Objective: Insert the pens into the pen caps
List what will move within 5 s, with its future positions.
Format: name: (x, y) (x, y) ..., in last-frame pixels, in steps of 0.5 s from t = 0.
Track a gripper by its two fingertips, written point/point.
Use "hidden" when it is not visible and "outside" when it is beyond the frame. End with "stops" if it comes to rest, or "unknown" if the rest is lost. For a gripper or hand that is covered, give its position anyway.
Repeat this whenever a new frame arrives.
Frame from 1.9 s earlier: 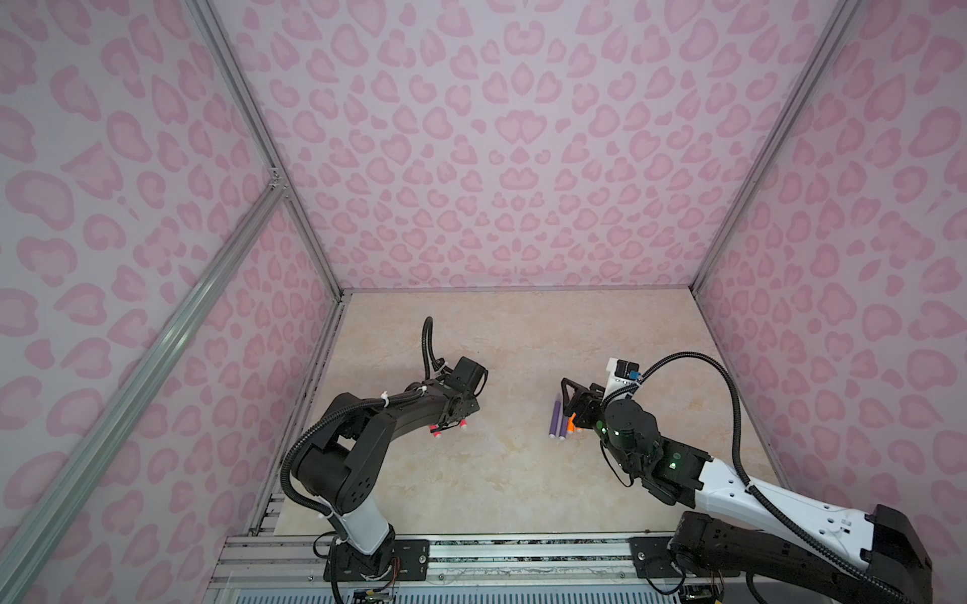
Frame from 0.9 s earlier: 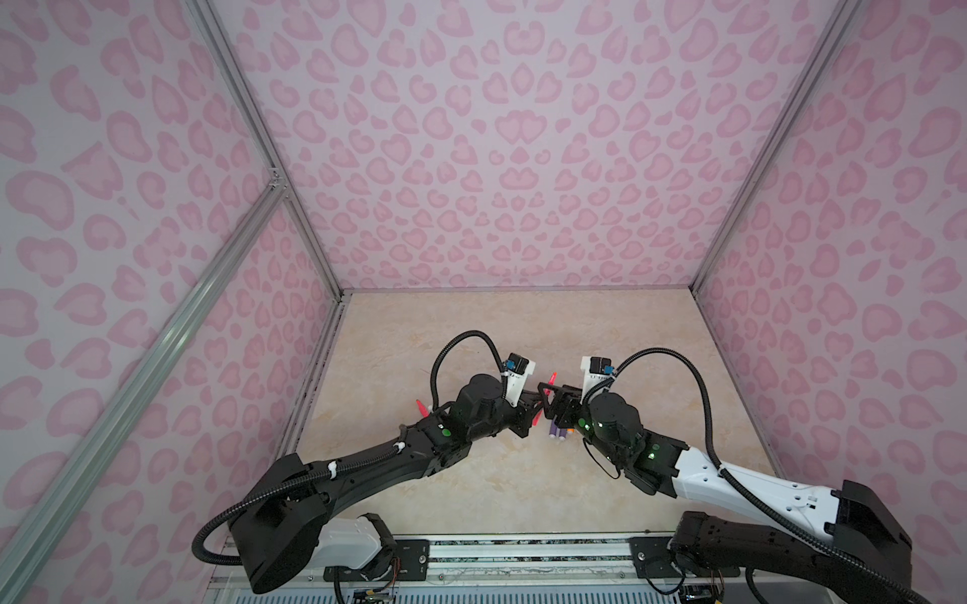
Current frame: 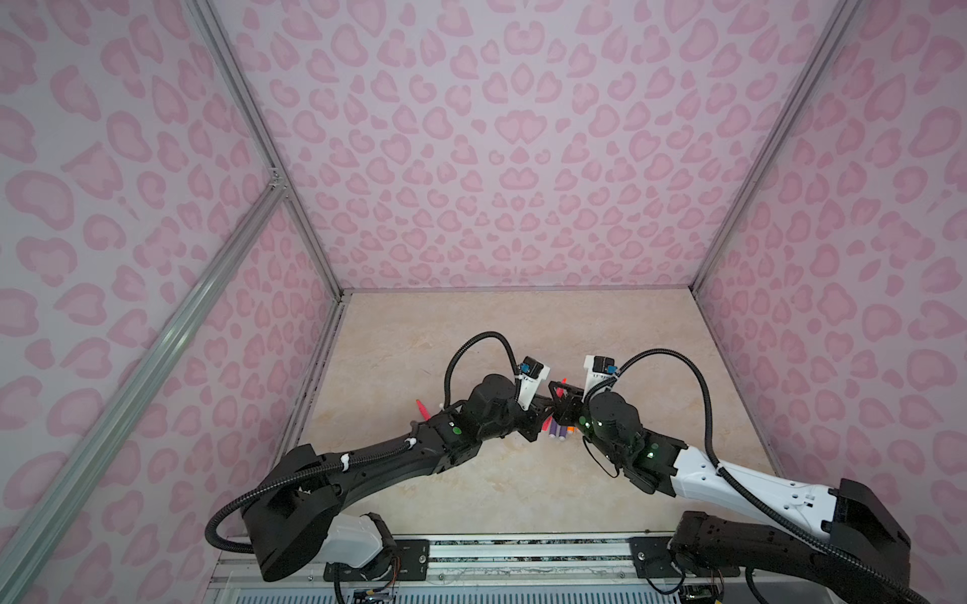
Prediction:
pink pen: (554, 405) (556, 406) (479, 382) (434, 375) (421, 377) (425, 376) stops
robot's left gripper: (554, 404)/(557, 406) (554, 406)/(558, 409) (503, 381)/(507, 382) (423, 377)/(428, 375) (421, 379)/(425, 377) (426, 379)/(430, 377) (429, 380)/(434, 378) stops
robot's right gripper: (550, 385)/(553, 385) (547, 386)/(551, 387) (541, 384)/(565, 388) (516, 352)/(545, 351) (470, 337)/(500, 322) (470, 340)/(489, 327) (468, 347)/(486, 334) (467, 351)/(480, 341) (463, 354)/(479, 342) (471, 349)/(478, 344) (474, 364)/(476, 362)

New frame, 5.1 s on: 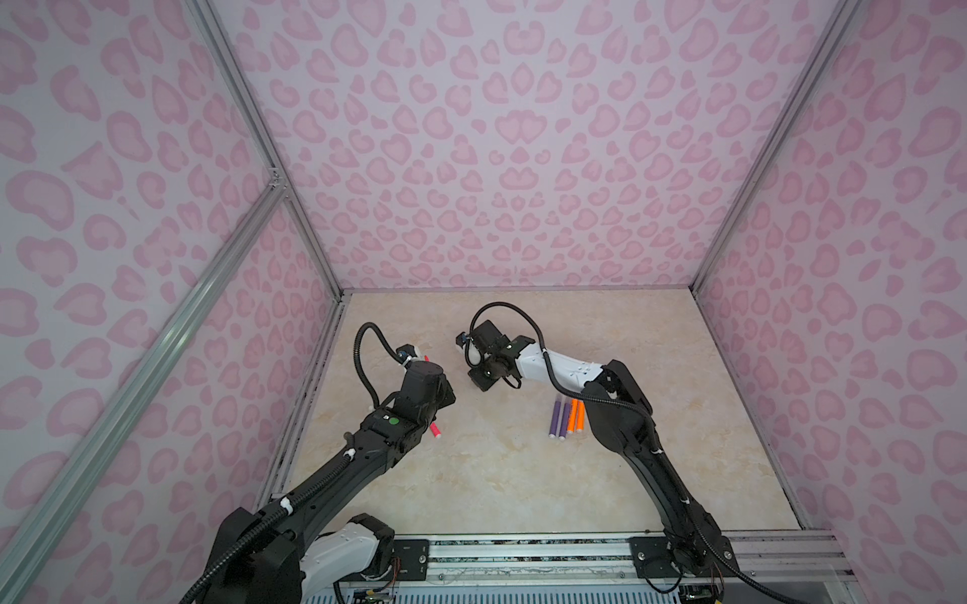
robot's right gripper: (476, 378)/(479, 376) (494, 420)/(496, 417) (492, 424)/(509, 408) (498, 421)/(517, 405) (506, 411)/(526, 397) (502, 401)/(523, 389) (510, 388)/(533, 379) (501, 383)/(523, 374) (485, 382)/(507, 372) (476, 379)/(496, 368) (475, 388)/(489, 380)

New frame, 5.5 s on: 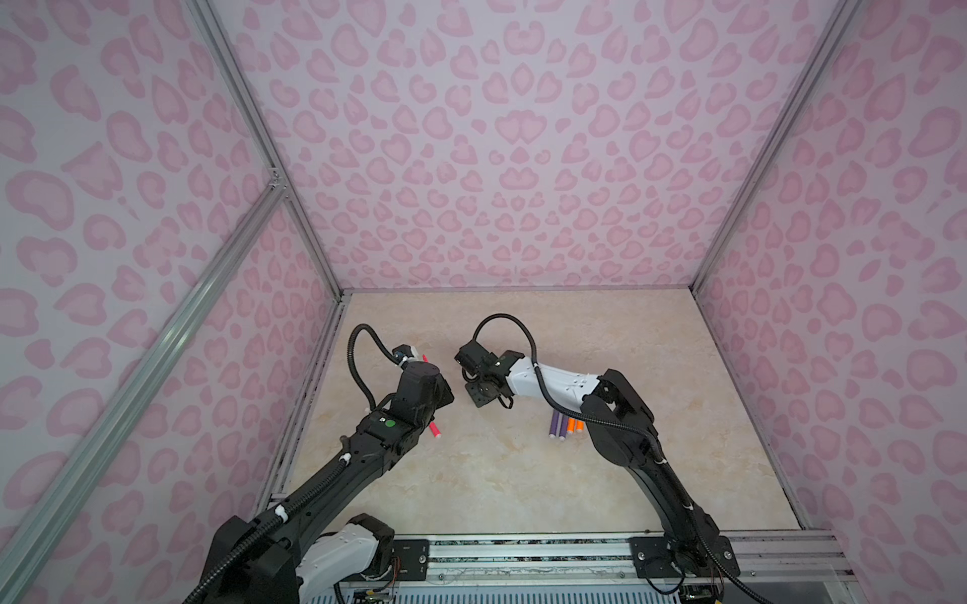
pink pen: (432, 376) (432, 376) (432, 376) (432, 376) (442, 377) (489, 382) (533, 399) (547, 403) (543, 401) stops
clear pen cap: hidden hidden hidden hidden hidden hidden (582, 355) (566, 356) (554, 357) (551, 359) (546, 368)
robot's left gripper: (434, 380)/(439, 378) (434, 380)/(439, 378) (434, 380)/(439, 378) (434, 380)/(439, 378) (436, 380)/(440, 378) (510, 384)/(514, 386) (552, 407)/(555, 410) (551, 405)/(555, 408) (547, 399)/(551, 402) (545, 399)/(549, 402) (538, 396)/(542, 399)
robot's right gripper: (477, 393)/(488, 386) (476, 391)/(484, 385) (478, 390)/(483, 387) (477, 391)/(484, 386) (484, 391)/(487, 389) (540, 367)/(543, 366) (592, 356)/(595, 357) (559, 353)/(562, 353) (561, 352)/(564, 353) (552, 356)/(555, 356) (544, 364)/(547, 364)

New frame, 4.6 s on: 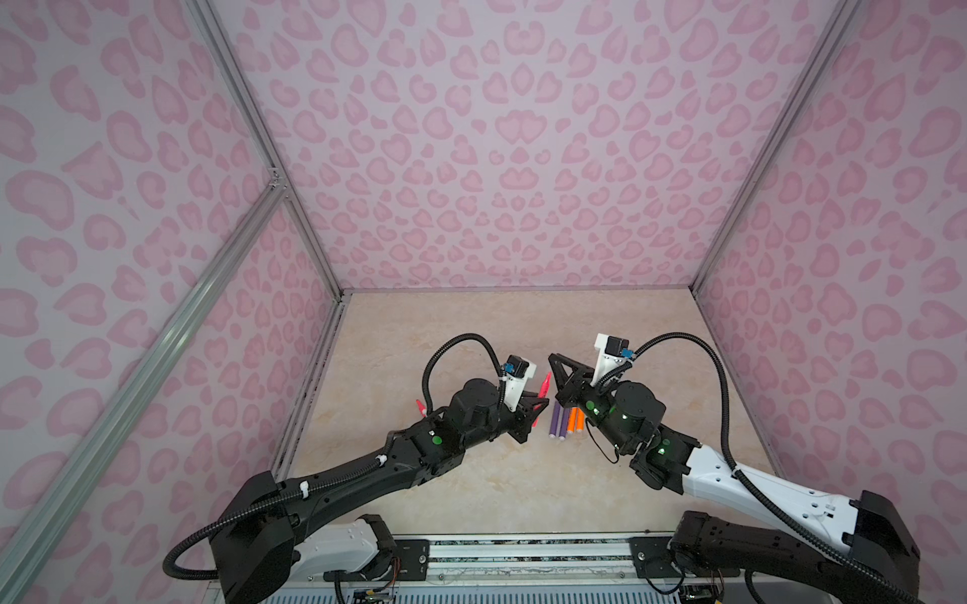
pink pen: (539, 399) (535, 402) (535, 407) (533, 400) (531, 394) (530, 393) (530, 393) (530, 398) (529, 413) (525, 416) (521, 409)
clear pen cap: (550, 359) (545, 370) (543, 379) (540, 372) (536, 364) (535, 362) (535, 362) (536, 368) (535, 382) stops
robot's left gripper: (544, 399)/(548, 402) (537, 398)/(541, 400) (536, 407)/(540, 410) (535, 413)/(538, 416) (535, 392)/(538, 394) (537, 391)/(540, 393) (536, 391)/(540, 394) (536, 393)/(539, 395) (533, 408)/(536, 410) (525, 420)/(528, 423) (517, 430)/(521, 432)
robot's right gripper: (551, 357)/(554, 357) (543, 367)/(546, 367) (544, 381)/(547, 380) (543, 394)/(545, 393) (542, 402)/(547, 396) (529, 350)/(548, 348) (519, 347)/(529, 346) (523, 353)/(527, 352) (520, 372)/(523, 371) (518, 387)/(521, 387) (512, 399)/(515, 399)

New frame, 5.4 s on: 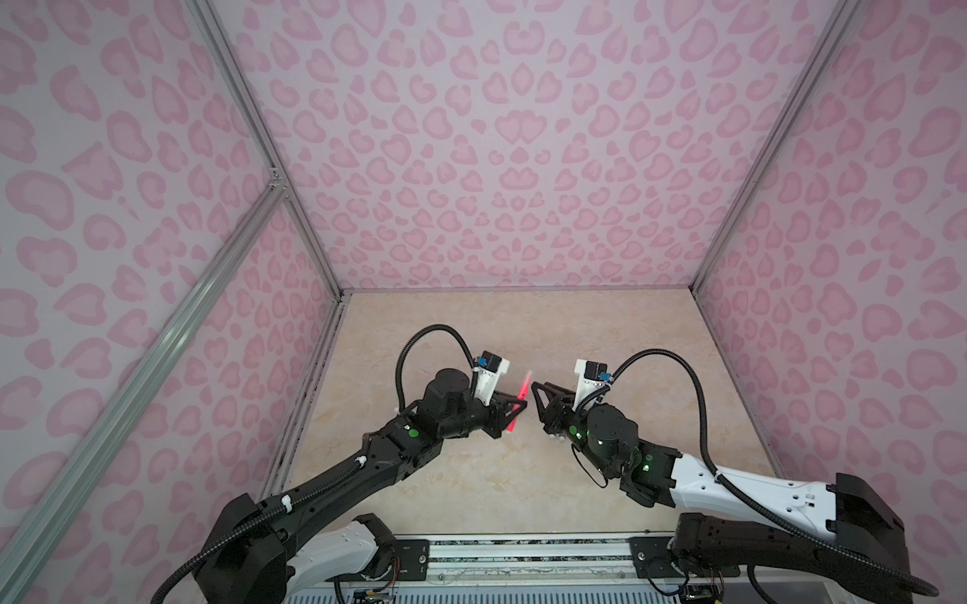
pink pen: (518, 405) (521, 385) (532, 409) (539, 415) stops
clear pen cap: (529, 377) (526, 364) (536, 391) (544, 396) stops
robot's left gripper: (522, 402)/(526, 404) (523, 384)/(527, 385) (534, 408)/(538, 408) (543, 415)/(547, 415) (532, 413)/(549, 413) (445, 391)/(468, 384) (404, 417)/(424, 401) (417, 425)/(433, 414) (423, 423)/(435, 414) (425, 423)/(435, 416) (430, 418)/(431, 418)
robot's right gripper: (533, 384)/(545, 384) (583, 366)/(610, 372) (596, 366)/(624, 373) stops

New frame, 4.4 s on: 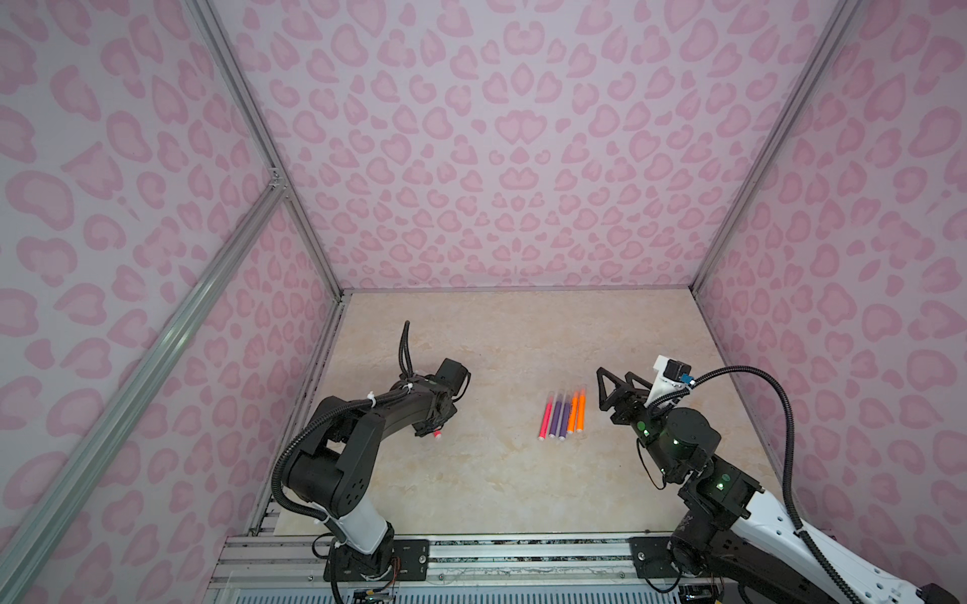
pink pen: (429, 418) (435, 416) (464, 397) (523, 396) (542, 400) (543, 400) (521, 398) (457, 393) (393, 388) (372, 390) (370, 391)
robot's left gripper: (424, 424)/(436, 415) (429, 420)/(431, 418) (457, 396)/(460, 395) (529, 396)/(531, 398) (542, 401)/(545, 403) (542, 398)/(549, 404) (539, 398)/(543, 401) (418, 380)/(422, 378) (387, 388)/(391, 384) (376, 392)/(379, 388) (378, 392)/(382, 389)
robot's right gripper: (599, 370)/(626, 374) (600, 370)/(626, 374) (574, 374)/(600, 376) (532, 386)/(553, 383) (533, 385)/(541, 383) (536, 383)/(539, 383) (528, 385)/(539, 384) (516, 373)/(541, 370) (442, 358)/(472, 344) (408, 374)/(428, 354) (417, 384)/(433, 367)

